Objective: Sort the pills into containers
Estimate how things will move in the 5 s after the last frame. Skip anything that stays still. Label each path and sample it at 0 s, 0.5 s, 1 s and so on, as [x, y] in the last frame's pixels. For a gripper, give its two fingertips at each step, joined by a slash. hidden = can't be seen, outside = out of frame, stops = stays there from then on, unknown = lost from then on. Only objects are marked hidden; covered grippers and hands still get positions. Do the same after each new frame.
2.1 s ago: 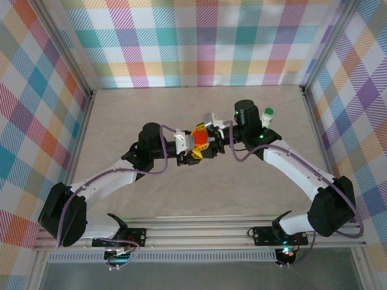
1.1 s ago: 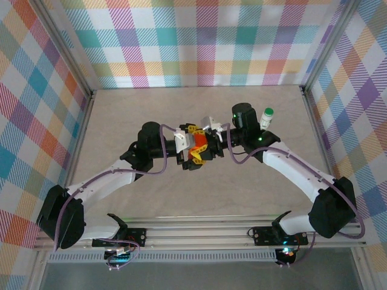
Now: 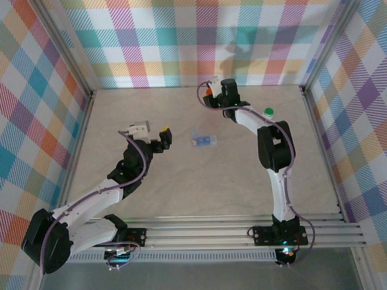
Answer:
orange pill bottle: [210, 97] [220, 95] [226, 96] stops
robot's left gripper: [142, 129]/[165, 128] [145, 132]/[167, 130] [147, 133]/[169, 131] [143, 128]/[161, 120] [168, 124]/[178, 119] [177, 129]/[185, 126] [180, 131]/[188, 127] [184, 133]/[191, 130] [186, 136]/[192, 132] [191, 136]/[195, 133] [195, 141]/[199, 140]
robot's right gripper: [206, 97]/[213, 93] [216, 90]/[223, 88] [217, 93]/[230, 89] [227, 91]/[242, 90] [218, 125]/[227, 126] [209, 135]/[217, 135] [207, 139]/[215, 139] stops

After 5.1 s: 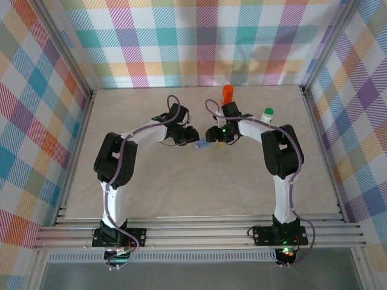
robot's left gripper: [194, 142]/[198, 140] [191, 145]/[196, 144] [192, 148]/[198, 147] [184, 137]/[194, 132] [184, 143]/[192, 137] [188, 144]/[194, 140] [192, 146]/[197, 143] stops

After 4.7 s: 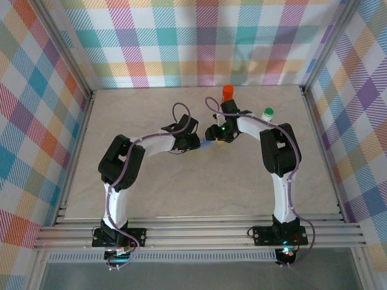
robot's left gripper: [192, 149]/[196, 148] [190, 148]/[195, 147] [184, 137]/[193, 138] [194, 133]/[203, 137] [197, 138]/[207, 144] [198, 140]/[206, 145] [201, 141]/[206, 145] [200, 141]/[205, 143] [198, 139]/[204, 139] [196, 136]/[202, 135] [183, 131]/[190, 130]

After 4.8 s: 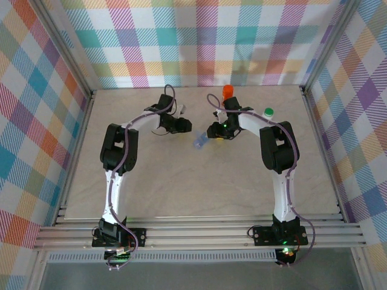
white pill bottle with green cap: [266, 118] [266, 118] [266, 118] [264, 119] [263, 119] [240, 118] [212, 117] [201, 119] [201, 123] [201, 127] [199, 126]
robot's left gripper: [185, 131]/[191, 130] [180, 132]/[187, 131] [165, 126]/[174, 126] [154, 143]/[165, 143] stops
robot's right gripper: [209, 137]/[216, 138] [211, 135]/[218, 136] [229, 115]/[244, 113] [260, 111]/[277, 111] [257, 113]/[272, 113] [253, 113]/[260, 113] [204, 105]/[210, 104] [200, 115]/[206, 114] [205, 120]/[210, 119] [201, 119]/[206, 118] [193, 121]/[198, 120]

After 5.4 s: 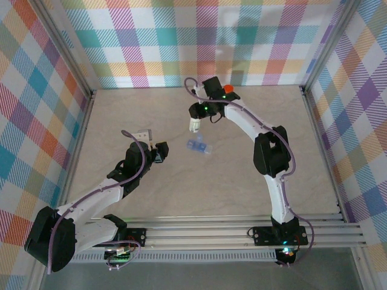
white pill bottle with green cap: [195, 123] [201, 132] [206, 141] [208, 145] [205, 146] [203, 147] [201, 149] [201, 153] [200, 156] [201, 146] [198, 137]
robot's left gripper: [152, 144]/[164, 143] [179, 131]/[188, 138] [198, 144]/[201, 159] [199, 147]/[201, 162] [201, 146]/[202, 161] [205, 150]/[203, 166] [205, 154]/[203, 166] [203, 157]/[201, 169] [204, 161]/[200, 174] [204, 154]/[205, 166] [197, 136]/[202, 146]
robot's right gripper: [191, 114]/[196, 112] [199, 121]/[202, 116] [205, 144]/[205, 136] [206, 148]/[204, 141] [207, 148]/[204, 140] [205, 147]/[202, 140] [203, 149]/[200, 142] [205, 150]/[201, 137] [205, 136]/[204, 122] [197, 135]/[198, 123] [205, 125]/[213, 110]

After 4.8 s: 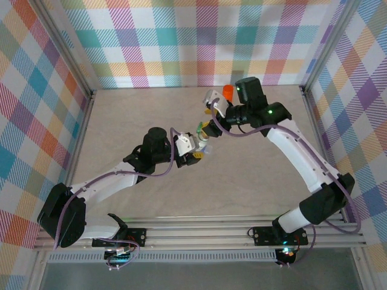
white pill bottle with green cap: [201, 140] [193, 133] [183, 137] [186, 144] [187, 147] [189, 145] [189, 144] [190, 143] hidden hidden hidden
robot's left gripper: [199, 142]/[203, 154] [192, 135]/[198, 144] [180, 141]/[188, 148] [180, 149]/[188, 156] [176, 152]/[182, 160] [175, 149]/[180, 158] [174, 148]/[178, 157] [174, 147]/[178, 156] [175, 146]/[178, 155] [175, 145]/[177, 154] [175, 141]/[176, 151]
robot's right gripper: [200, 127]/[205, 114] [209, 125]/[221, 111] [213, 140]/[225, 130] [220, 148]/[234, 141] stops

